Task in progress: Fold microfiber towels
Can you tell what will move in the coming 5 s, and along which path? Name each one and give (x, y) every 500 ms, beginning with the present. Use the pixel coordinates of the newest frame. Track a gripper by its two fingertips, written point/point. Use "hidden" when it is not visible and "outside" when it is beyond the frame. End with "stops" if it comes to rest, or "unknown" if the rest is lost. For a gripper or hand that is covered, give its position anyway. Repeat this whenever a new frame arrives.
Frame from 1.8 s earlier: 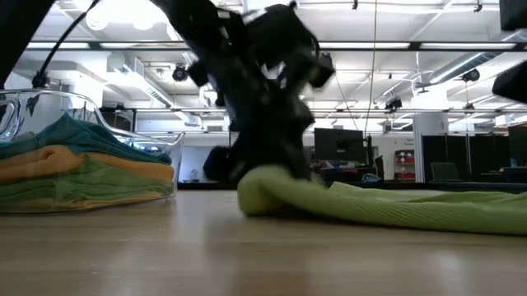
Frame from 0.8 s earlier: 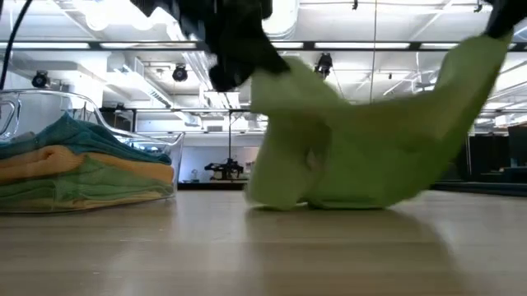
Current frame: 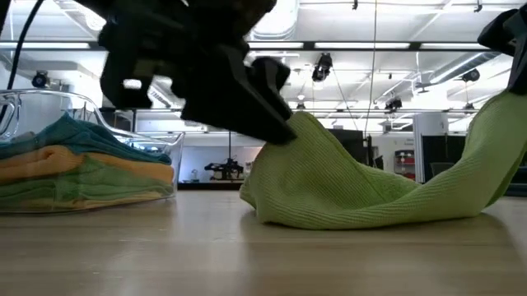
light green microfiber towel: (383, 181) (383, 181) (373, 128) (360, 93) (346, 66) (344, 123) (353, 141) (371, 148) (353, 126) (333, 107) (340, 120)
robot's left gripper: (302, 141)/(293, 143) (307, 132)/(301, 133) (297, 39)/(297, 39) outside outside (285, 14)/(285, 14) (293, 72)/(293, 72) (247, 51)/(247, 51) (293, 42)/(293, 42) (288, 8)/(288, 8) (293, 7)/(293, 7)
robot's right gripper: (516, 94)/(516, 94) (516, 95)/(516, 95) (500, 41)/(499, 41) outside outside (404, 44)/(404, 44) (443, 86)/(443, 86) outside (410, 60)/(410, 60) (394, 38)/(394, 38) (400, 43)/(400, 43)

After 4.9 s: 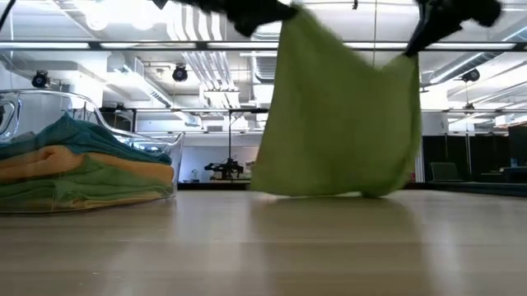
light green microfiber towel: (339, 123) (341, 106) (343, 88) (337, 99) (321, 99) (339, 113) (372, 134) (380, 124) (375, 150) (370, 199) (367, 204)
robot's left gripper: (296, 20)/(296, 20) outside outside (283, 4)/(283, 4) outside (277, 35)/(277, 35) (247, 32)/(247, 32) outside (254, 101)/(254, 101) (230, 154)/(230, 154) (233, 166)/(233, 166)
robot's right gripper: (406, 57)/(406, 57) (396, 23)/(396, 23) outside (396, 26)/(396, 26) (382, 36)/(382, 36) (423, 56)/(423, 56) outside outside outside (488, 155)/(488, 155) (471, 168)/(471, 168)

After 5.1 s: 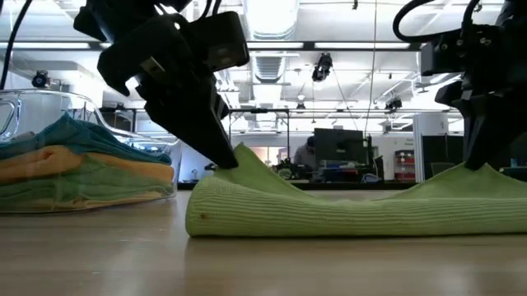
light green microfiber towel: (366, 206) (364, 205) (362, 206) (358, 207) (353, 209) (350, 210) (350, 210) (350, 210) (350, 210) (404, 202) (458, 195)
robot's left gripper: (234, 167)/(234, 167) (222, 177)/(222, 177) (226, 188)/(226, 188) (216, 178)/(216, 178) (205, 161)/(204, 161) (235, 133)/(221, 127) (225, 146)/(205, 140) (241, 146)/(230, 141) (193, 202)/(178, 203) (193, 221)/(179, 222) (235, 133)/(223, 123)
robot's right gripper: (470, 169)/(470, 169) (465, 164)/(465, 164) (455, 170)/(455, 170) (437, 162)/(432, 158) (410, 131)/(402, 132) (462, 204)/(430, 192) outside/(502, 156) (523, 164)/outside (477, 194)/(514, 206) (475, 213)/(508, 227) (525, 186)/(525, 186)

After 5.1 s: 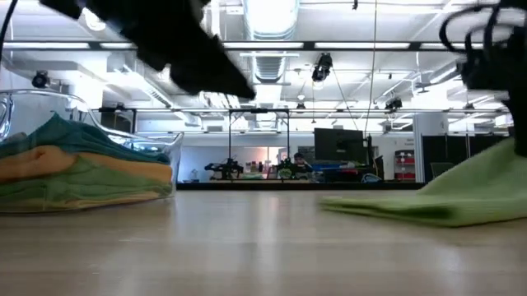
light green microfiber towel: (469, 193) (457, 179) (453, 181) (451, 189) (449, 196) stops
robot's left gripper: (250, 101)/(241, 89) (262, 88)/(260, 79) (263, 87)/(262, 77) (265, 83)/(264, 72) (265, 83)/(264, 71) (265, 83)/(264, 71) (261, 87)/(259, 74) (257, 92)/(254, 79) (257, 92)/(254, 79) (242, 116)/(237, 107) (243, 115)/(238, 106)
robot's right gripper: outside (490, 135)/(490, 135) (481, 146)/(481, 146) (495, 154)/(496, 154) (467, 121)/(467, 127) (460, 168)/(475, 171) (382, 165)/(401, 174) (392, 134)/(400, 138) (401, 187)/(394, 172) (385, 191)/(390, 174) (387, 199)/(392, 187)

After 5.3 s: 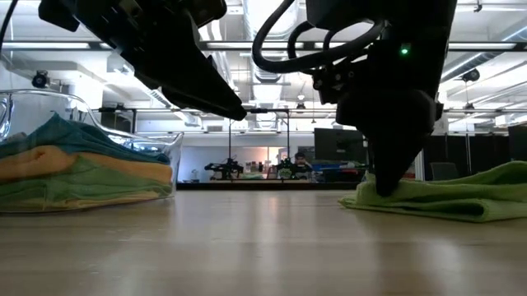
light green microfiber towel: (446, 197) (438, 179) (430, 196) (430, 196) (429, 195) (426, 194) (427, 193) (426, 191) (430, 194) (436, 198) (436, 198)
robot's left gripper: (243, 115)/(238, 106) (244, 114)/(239, 105) (244, 109)/(237, 98) (290, 86)/(291, 69) (344, 180)/(352, 175) (331, 192)/(338, 189) (320, 194)/(315, 178) (339, 165)/(344, 158) (359, 207)/(366, 203) (349, 163)/(344, 147) (324, 149)/(320, 159)
robot's right gripper: (384, 192)/(388, 188) (371, 157)/(371, 157) (352, 187)/(360, 186) (375, 129)/(383, 133) (380, 149)/(387, 152) (427, 171)/(430, 173) (468, 200)/(461, 192) (414, 121)/(409, 121) (461, 143)/(451, 145) (484, 143)/(467, 147) (468, 127)/(452, 136)

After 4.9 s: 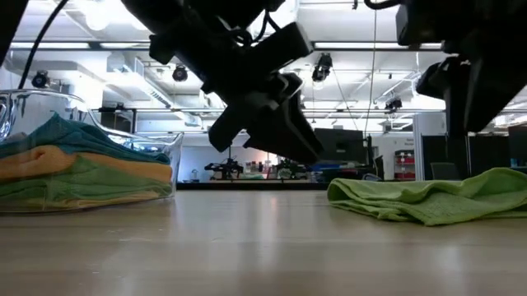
light green microfiber towel: (436, 198) (436, 198) (436, 198) (438, 198) (438, 197) (437, 197) (437, 197) (428, 195) (383, 192) (371, 192) (369, 192)
robot's left gripper: (319, 150)/(316, 159) (336, 165)/(332, 185) (334, 170)/(323, 193) (348, 174)/(335, 199) (358, 165)/(350, 191) (352, 156)/(342, 179) (356, 155)/(346, 180) (343, 173)/(343, 174) (331, 171)/(331, 171) (315, 190)/(315, 190) (308, 197)/(308, 197)
robot's right gripper: (474, 133)/(458, 140) (457, 116)/(443, 128) (457, 113)/(442, 125) (477, 108)/(458, 122) (476, 108)/(458, 121) (475, 110)/(456, 123) (468, 113)/(450, 124) (463, 126)/(449, 133) (436, 134)/(427, 137) (339, 152)/(341, 152) (308, 187)/(312, 182)

